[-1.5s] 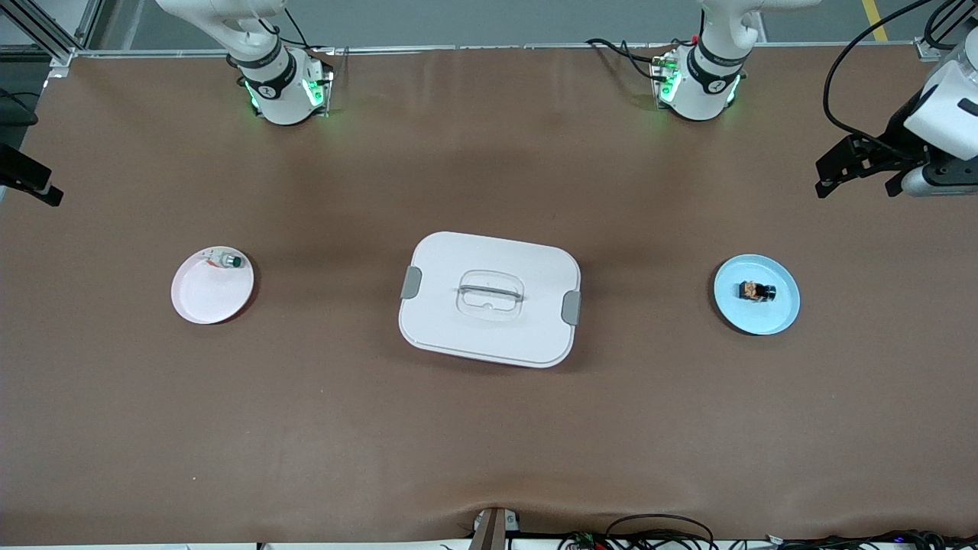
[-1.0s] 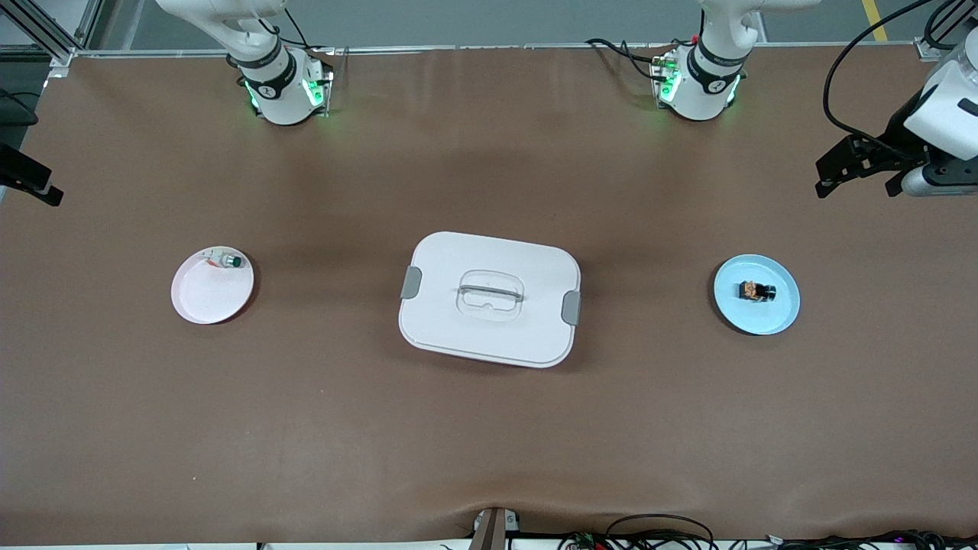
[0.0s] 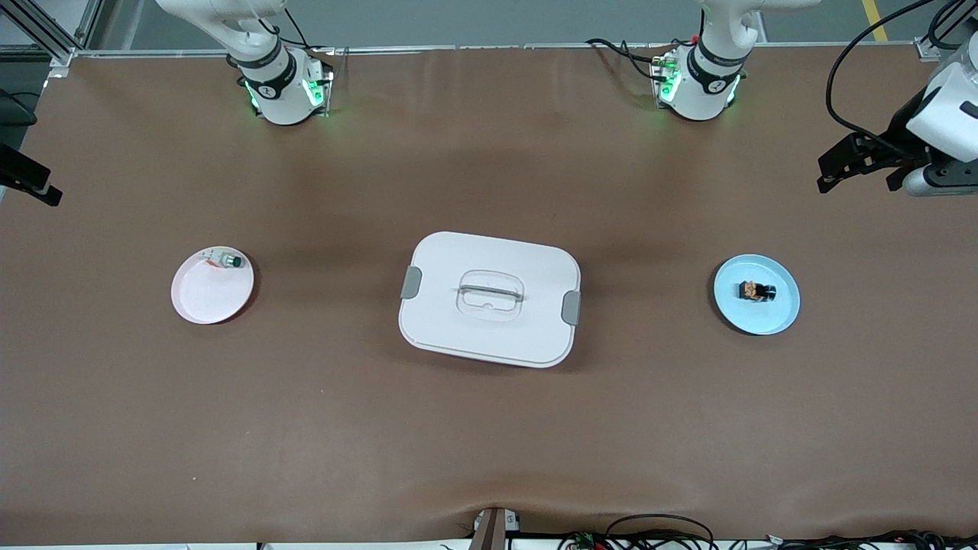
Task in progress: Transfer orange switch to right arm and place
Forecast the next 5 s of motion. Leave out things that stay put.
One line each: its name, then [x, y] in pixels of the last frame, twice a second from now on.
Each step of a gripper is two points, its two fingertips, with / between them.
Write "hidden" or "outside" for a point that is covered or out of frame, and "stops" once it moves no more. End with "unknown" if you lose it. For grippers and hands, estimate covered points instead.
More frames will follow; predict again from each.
robot's left gripper: [822, 189]/[885, 186] [814, 201]/[873, 198] [813, 216]/[869, 216] [791, 241]/[843, 241] [769, 260]/[817, 261] [770, 269]/[817, 275] [757, 277]/[801, 283] [747, 281]/[790, 287] [746, 279]/[787, 287] [744, 284]/[785, 292] [742, 286]/[782, 294]

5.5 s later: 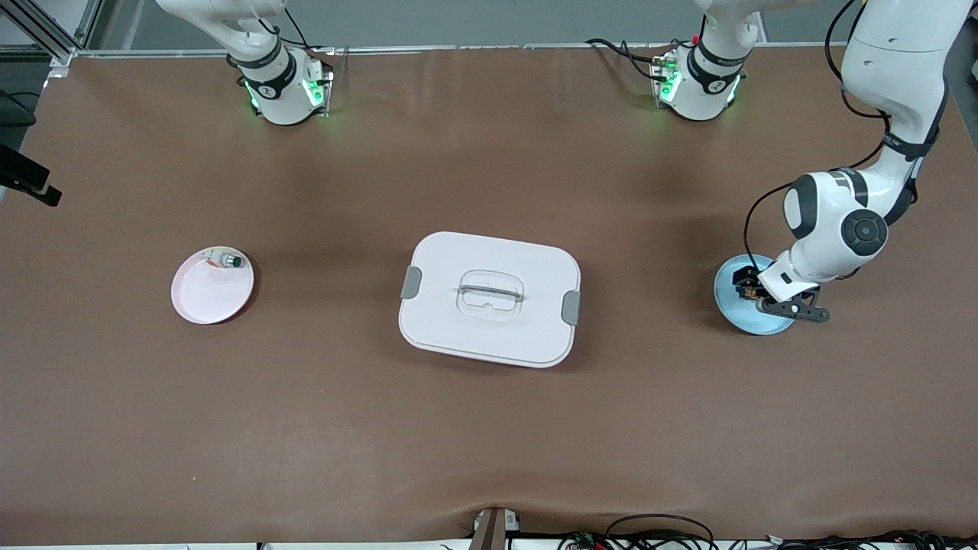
black and orange switch: [758, 292] [758, 292] [757, 292] [756, 292] [758, 291] [761, 287] [766, 279] [770, 270] [773, 262] [757, 255] [720, 238]
robot's left gripper: [739, 288]/[779, 296] [739, 288]/[778, 296] [741, 290]/[773, 296] [742, 290]/[772, 296] [745, 291]/[775, 297] [751, 286]/[781, 292] [766, 273]/[798, 279] [778, 265]/[812, 263] [766, 263]/[796, 253] [754, 261]/[775, 241] [712, 247]/[727, 220]
robot's right gripper: outside/[55, 200] outside/[55, 200] outside/[55, 200] outside/[55, 200] outside/[55, 200] outside/[55, 200] outside/[53, 202] outside/[36, 208] outside/[20, 204] outside/[31, 196] [63, 213]/[103, 204]

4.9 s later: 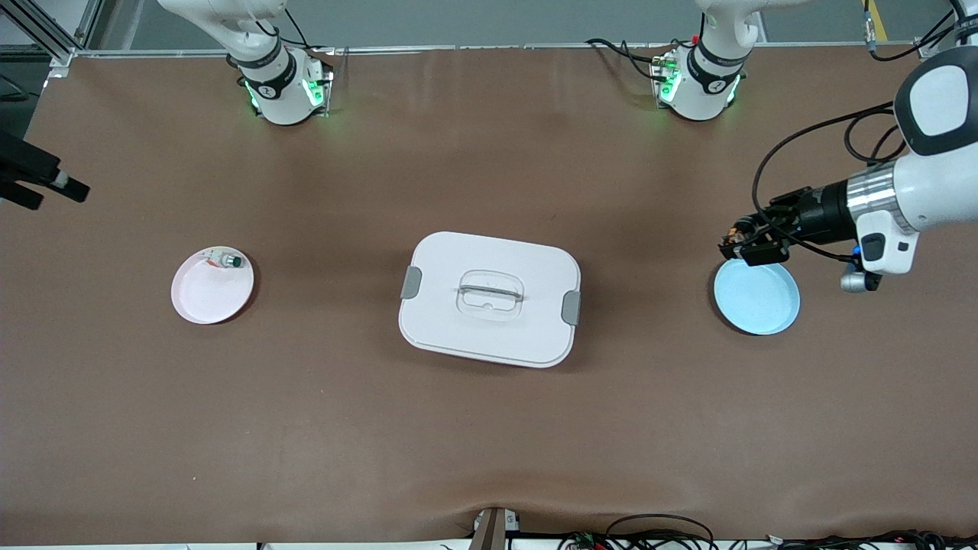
black and orange switch: [732, 241] [684, 225] [637, 214] [591, 206] [547, 197] [513, 189] [498, 185] stops
robot's left gripper: [724, 252]/[740, 226] [675, 238]/[688, 208] [630, 227]/[642, 194] [586, 222]/[596, 189] [539, 212]/[550, 179] [506, 203]/[518, 171] [491, 202]/[503, 171] stops
robot's right gripper: [42, 204]/[85, 196] [132, 225]/[166, 219] [224, 206]/[254, 196] [318, 199]/[352, 179] [391, 195]/[426, 176] [434, 186]/[471, 172] [449, 174]/[487, 159] [462, 183]/[500, 170] [475, 190]/[512, 179] [483, 192]/[514, 182] [487, 199]/[516, 189]

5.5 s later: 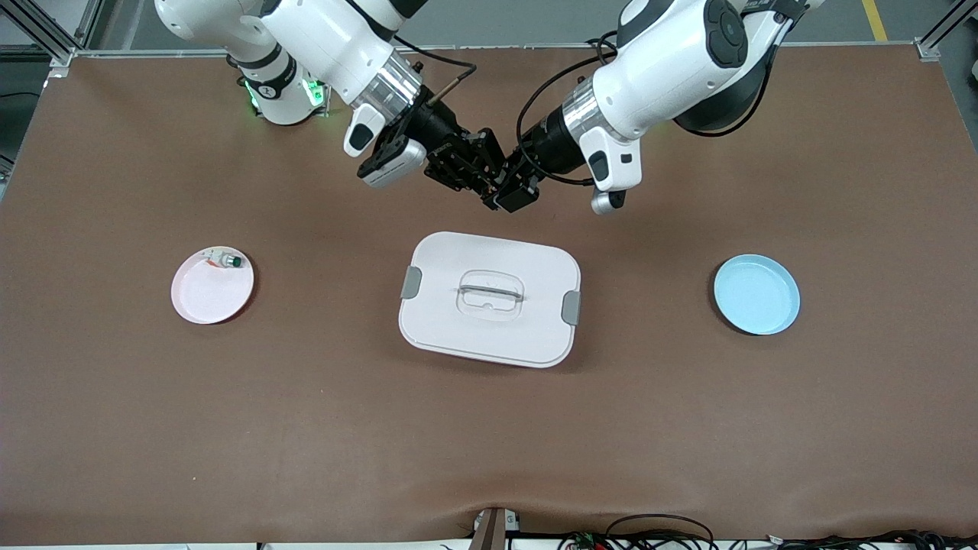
black and orange switch: [494, 185] [494, 185] [492, 187] [475, 199] [454, 212] [365, 218] [297, 225] [222, 236] [168, 252] [167, 265] [184, 270]
robot's left gripper: [488, 203]/[500, 172] [488, 204]/[500, 172] [488, 206]/[503, 167] [489, 207]/[504, 165] [490, 209]/[505, 167] [492, 213]/[507, 171] [506, 228]/[523, 187] [535, 233]/[555, 196] [568, 232]/[595, 204] [603, 235]/[636, 217] [641, 240]/[685, 234]
robot's right gripper: [496, 200]/[511, 194] [497, 200]/[511, 195] [497, 201]/[511, 196] [495, 205]/[510, 198] [452, 222]/[469, 214] [358, 223]/[374, 211] [291, 230]/[304, 214] [217, 239]/[227, 221] [161, 262]/[169, 244] [170, 277]/[178, 261] [184, 279]/[191, 264]

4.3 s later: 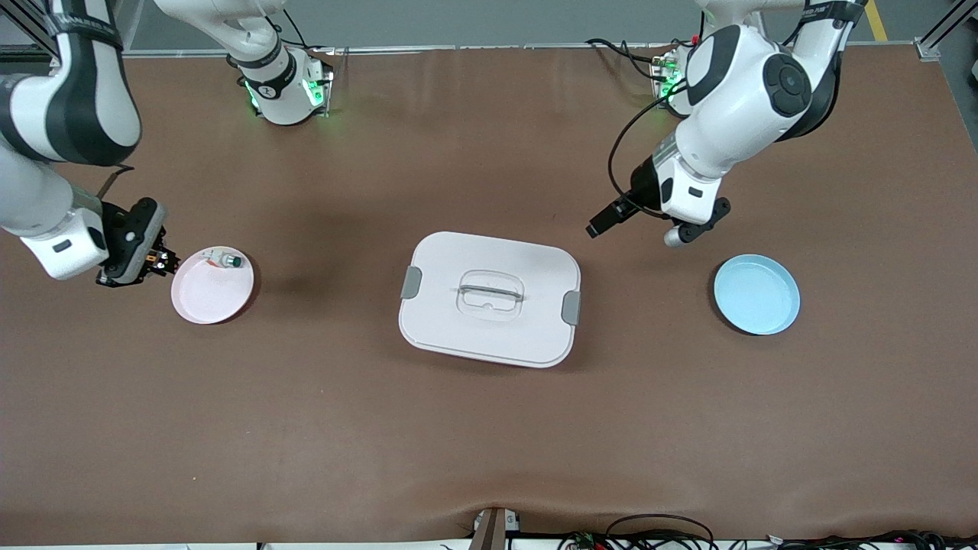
black and orange switch: [160, 263] [178, 268] [184, 274] [184, 279] [191, 283] [203, 285] stops
robot's left gripper: [590, 233]/[622, 212] [628, 240]/[668, 228] [667, 246]/[712, 244] [731, 259]/[781, 260] [774, 258]/[827, 257] [799, 251]/[855, 249] [812, 251]/[871, 249] [802, 253]/[860, 253] [797, 253]/[854, 253] [793, 253]/[850, 253] [799, 248]/[857, 247]
robot's right gripper: [160, 272]/[168, 255] [183, 278]/[190, 263] [185, 279]/[192, 265] [177, 287]/[184, 273] [192, 292]/[198, 279] [205, 294]/[210, 281] [208, 294]/[214, 282] [198, 306]/[215, 276] [194, 303]/[213, 268] [179, 295]/[202, 260] [164, 288]/[196, 257]

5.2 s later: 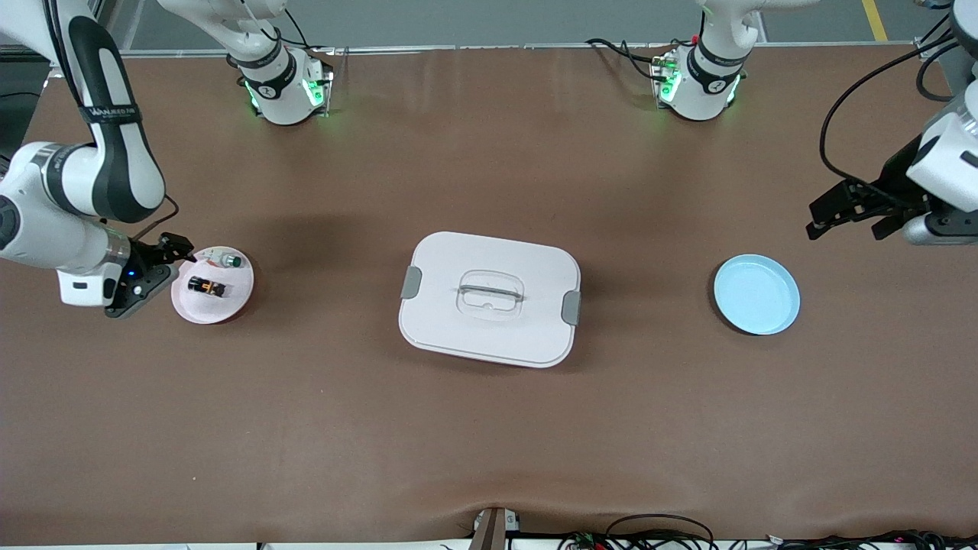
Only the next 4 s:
robot's left gripper: [812, 235]/[872, 235] [823, 222]/[888, 221] [817, 236]/[880, 236] stops
robot's right gripper: [154, 288]/[190, 259] [129, 279]/[172, 254] [114, 263]/[162, 245] [82, 248]/[134, 231] [41, 226]/[101, 214] [1, 215]/[68, 208] outside/[66, 208] [14, 210]/[82, 200] [20, 201]/[83, 195]

